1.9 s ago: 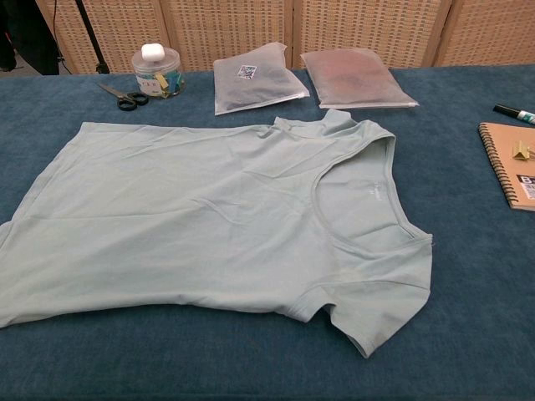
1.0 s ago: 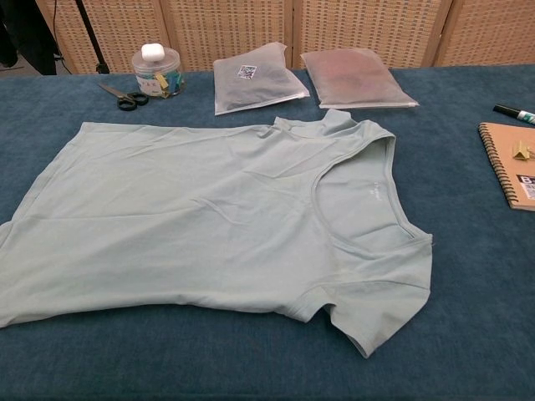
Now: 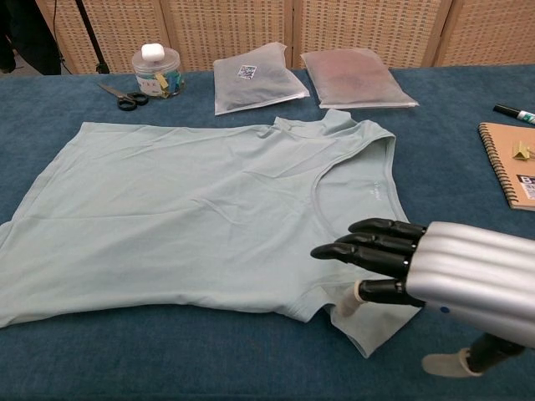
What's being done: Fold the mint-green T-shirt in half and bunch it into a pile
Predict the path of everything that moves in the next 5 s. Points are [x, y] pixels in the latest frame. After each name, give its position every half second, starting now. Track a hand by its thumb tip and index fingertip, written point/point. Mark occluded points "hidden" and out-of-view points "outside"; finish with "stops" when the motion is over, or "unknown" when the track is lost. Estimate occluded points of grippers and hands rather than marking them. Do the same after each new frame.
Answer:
mint-green T-shirt: [219, 222] [219, 222] [218, 221] [217, 221] [218, 220] [218, 220] [218, 219] [217, 219] [217, 219] [217, 220] [218, 237]
right robot hand: [425, 363]/[342, 313] [384, 342]/[313, 297] [362, 307]/[342, 301] [372, 282]/[355, 282] [394, 277]/[378, 278] [407, 270]/[391, 274] [410, 262]/[393, 269] [410, 259]/[394, 267] [410, 258]/[395, 266] [411, 262]/[397, 271] [429, 308]/[413, 317]

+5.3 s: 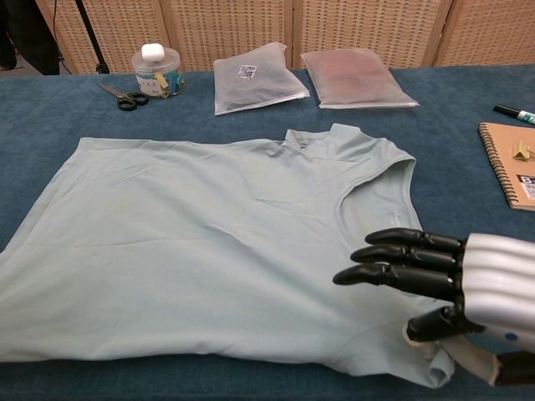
mint-green T-shirt: [219, 251] [227, 291] [230, 289] [249, 244] [249, 225] [248, 217] [246, 217] [242, 217] stops
left robot hand: outside outside outside outside [14, 158]/[23, 151] [57, 151]/[64, 147] [63, 158]/[69, 154] [62, 161]/[68, 157] [64, 159]/[80, 136] [58, 150]/[81, 113] [48, 149]/[73, 111]
right robot hand: [443, 342]/[425, 351] [493, 399]/[472, 399] [489, 354]/[470, 366] [460, 160]/[446, 177] [417, 131]/[406, 145] [400, 123]/[391, 134] [391, 127]/[383, 136] [389, 130]/[380, 138] [388, 131]/[380, 137] [393, 148]/[373, 113] [409, 139]/[385, 64]

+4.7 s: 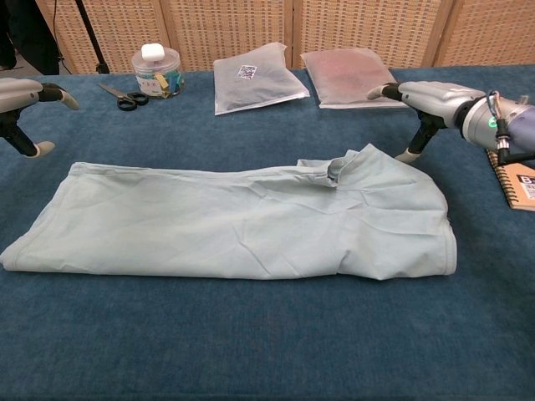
mint-green T-shirt: [241, 219] [241, 219] [241, 219] [241, 219] [241, 219] [241, 219] [239, 217] [184, 205] [70, 185] [71, 184] [113, 180]
left robot hand: [53, 145]/[77, 108] [44, 152]/[71, 114] [48, 159]/[76, 121] [62, 168]/[86, 132] [75, 178]/[92, 155] [76, 177]/[85, 164] [71, 172]/[78, 160] [23, 154]/[31, 142] outside outside [30, 87]/[43, 74]
right robot hand: [396, 160]/[369, 97] [417, 124]/[395, 43] outside outside outside outside outside outside outside outside outside

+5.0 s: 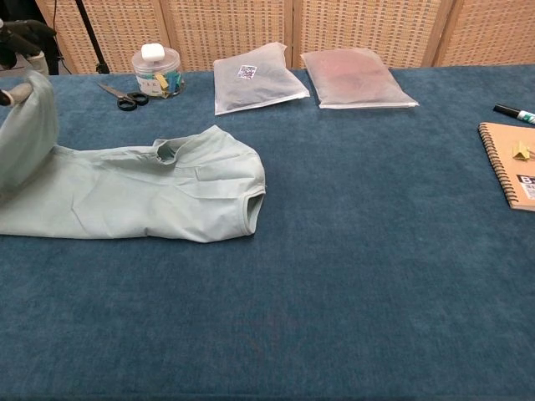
mint-green T-shirt: [113, 180] [146, 182] [154, 184] [158, 184] stops
left robot hand: [30, 87]/[43, 74] [124, 85]/[135, 74] [172, 103]/[181, 91] [206, 121]/[214, 110] [227, 145]/[248, 103] [206, 140]/[238, 70] [141, 166]/[190, 103] [123, 199]/[172, 151] [127, 203]/[166, 169] [134, 198]/[150, 181] [136, 184]/[152, 167]

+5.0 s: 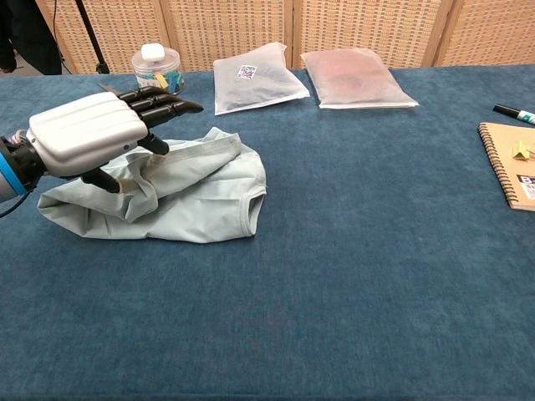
left robot hand: [136, 184]/[152, 167] [171, 181]/[186, 170] [204, 192]/[219, 185] [216, 205]/[238, 190] [209, 193]/[269, 142] [173, 174]/[228, 110] [172, 176]/[220, 112] [185, 181]/[231, 117] [197, 178]/[249, 118] [212, 173]/[267, 114] [233, 174]/[287, 114]

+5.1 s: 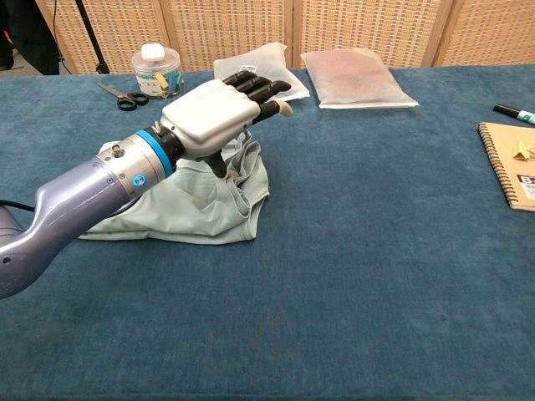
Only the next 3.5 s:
left robot hand: [237, 174]/[291, 114] [262, 179]/[317, 119] [262, 132]/[309, 53] [221, 165]/[269, 97] [238, 177]/[288, 112] [252, 177]/[303, 115] [250, 159]/[298, 90] [205, 129]/[250, 48]

